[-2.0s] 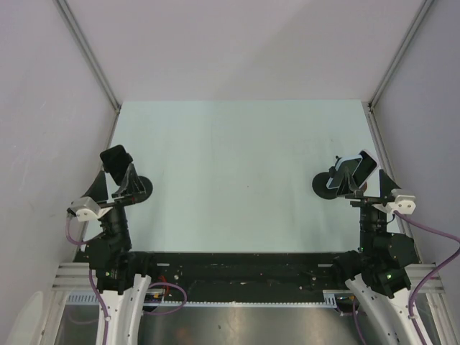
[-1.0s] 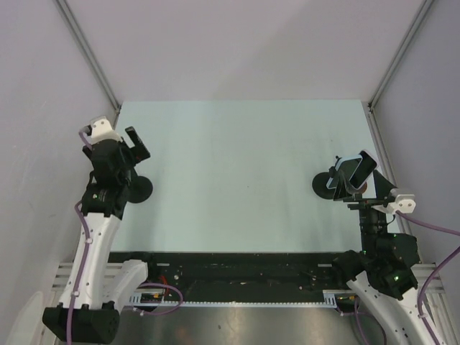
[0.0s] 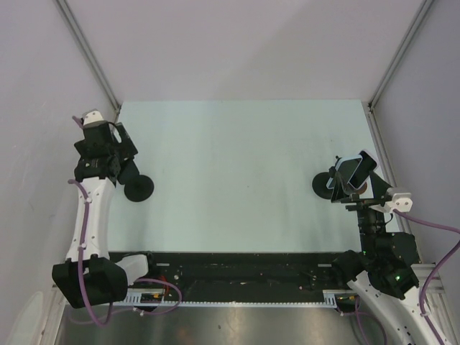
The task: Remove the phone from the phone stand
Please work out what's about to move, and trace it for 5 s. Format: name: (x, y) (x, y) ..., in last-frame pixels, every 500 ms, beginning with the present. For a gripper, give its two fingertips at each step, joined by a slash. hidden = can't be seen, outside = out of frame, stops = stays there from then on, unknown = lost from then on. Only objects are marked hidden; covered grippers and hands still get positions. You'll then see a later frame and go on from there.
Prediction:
black phone: (119, 165) (119, 165) (135, 162) (190, 162) (225, 177) (229, 180) stops
slim black phone stand: (134, 180) (134, 180) (145, 176) (203, 178) (232, 193) (235, 195) stops
robot's left gripper: (101, 160)/(127, 147) (102, 159)/(126, 146) (112, 153)/(134, 146) (184, 146)/(203, 151) (224, 160)/(239, 173) (228, 161)/(242, 174) stops
robot's right gripper: (338, 171)/(370, 170) (338, 171)/(369, 170) (337, 171)/(369, 170) (333, 172)/(365, 169) (290, 172)/(315, 155) (258, 188)/(274, 172) (243, 193)/(254, 173) (237, 188)/(247, 171) (237, 186)/(245, 174) (239, 182)/(241, 179) (240, 182)/(242, 179)

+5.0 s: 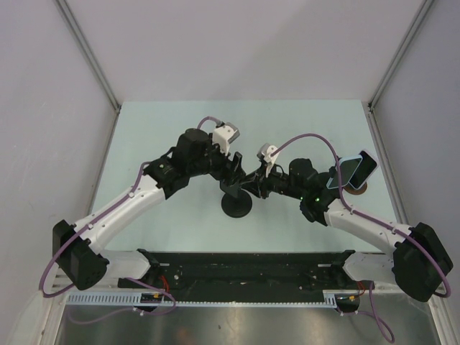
slim black phone stand: (236, 195) (236, 195) (237, 195) (238, 195) (239, 197) (240, 198) (243, 199) (245, 200) (243, 199) stops
robot's left gripper: (230, 161)/(245, 174) (227, 161)/(245, 176) (229, 163)/(245, 176) (229, 163)/(243, 176) (228, 166)/(240, 179) (228, 168)/(239, 182) (228, 169)/(239, 183) (227, 170)/(238, 185) (223, 169)/(223, 169) (217, 162)/(236, 179) (219, 164)/(240, 178)

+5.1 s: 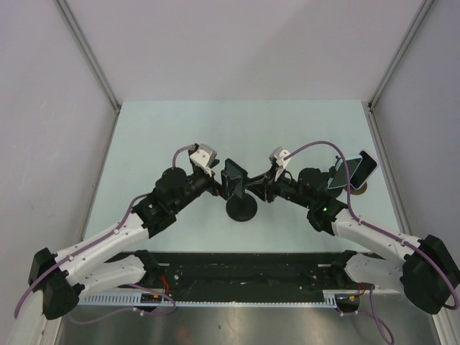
black phone: (236, 178) (236, 179) (238, 180) (238, 182) (234, 192) (222, 195) (186, 180) (156, 182) (150, 186) stops
slim black phone stand: (241, 197) (241, 197) (241, 197) (243, 197) (244, 196) (251, 191) (257, 187) (261, 188) stops
robot's left gripper: (220, 161)/(241, 176) (229, 156)/(250, 172) (236, 160)/(254, 174) (235, 164)/(252, 178) (228, 170)/(243, 184) (226, 167)/(241, 181) (169, 167)/(190, 168) (143, 166)/(162, 165) (143, 173)/(161, 171) (144, 173)/(162, 173) (145, 174)/(166, 173)
robot's right gripper: (246, 183)/(249, 180) (247, 184)/(249, 181) (248, 185)/(251, 182) (249, 187)/(251, 184) (251, 185)/(254, 182) (257, 180)/(260, 177) (265, 177)/(269, 175) stops

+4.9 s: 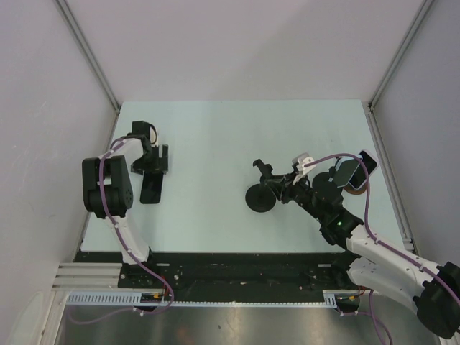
slim black phone stand: (261, 188) (264, 184) (279, 158) (302, 125) stops
robot's left gripper: (144, 174)/(165, 173) (140, 156)/(163, 153) (163, 158)/(188, 162) (159, 168)/(184, 172) (159, 167)/(184, 172) (159, 167)/(184, 172) (161, 167)/(186, 172) (161, 168)/(185, 173) (165, 168)/(189, 175) (169, 169)/(192, 177) (170, 170)/(193, 178)
robot's right gripper: (267, 179)/(271, 177) (269, 176)/(273, 174) (276, 145)/(281, 143) (307, 108)/(311, 108) (310, 107)/(315, 107) (304, 109)/(325, 107) (331, 109)/(358, 115) (341, 138)/(369, 146) (334, 153)/(361, 160) (327, 160)/(354, 165) (338, 159)/(366, 166)

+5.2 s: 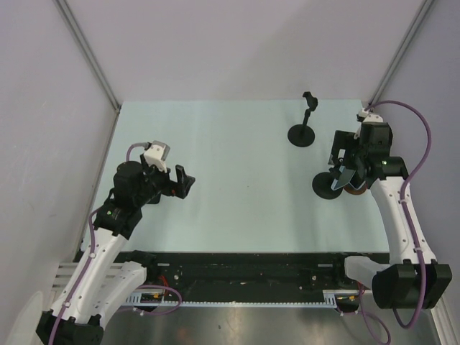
phone in light blue case: (346, 173) (347, 173) (348, 173) (334, 168) (283, 173) (255, 180) (245, 185) (242, 186) stops
black phone stand with ball-joint clamp: (331, 180) (331, 180) (331, 180) (317, 180) (268, 188) (245, 198) (238, 203) (235, 204) stops
robot's left gripper: (171, 170)/(194, 178) (174, 171)/(196, 179) (174, 171)/(196, 179) (175, 171)/(197, 180) (178, 172)/(200, 181) (208, 177)/(228, 190) (226, 180)/(244, 195) (232, 187)/(241, 193) stops
robot's right gripper: (333, 157)/(361, 161) (338, 151)/(366, 154) (348, 158)/(357, 160) (342, 158)/(343, 158) (286, 167)/(287, 166) (255, 175)/(256, 174) (245, 181)/(246, 180) (243, 180)/(244, 179) (241, 178)/(242, 177) (235, 186)/(241, 180) (231, 183)/(239, 174)

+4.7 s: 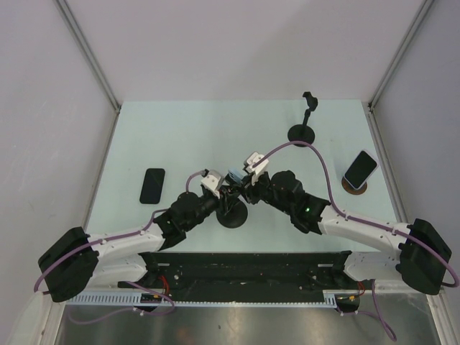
robot's right gripper: (234, 185)/(239, 179) (233, 177)/(239, 172) (233, 176)/(235, 174) (233, 177)/(234, 175) (234, 176)/(236, 174) (229, 182)/(236, 174) (228, 179)/(237, 169) (233, 174)/(235, 172) (234, 179)/(236, 176) (239, 178)/(241, 176) (239, 177)/(242, 175)

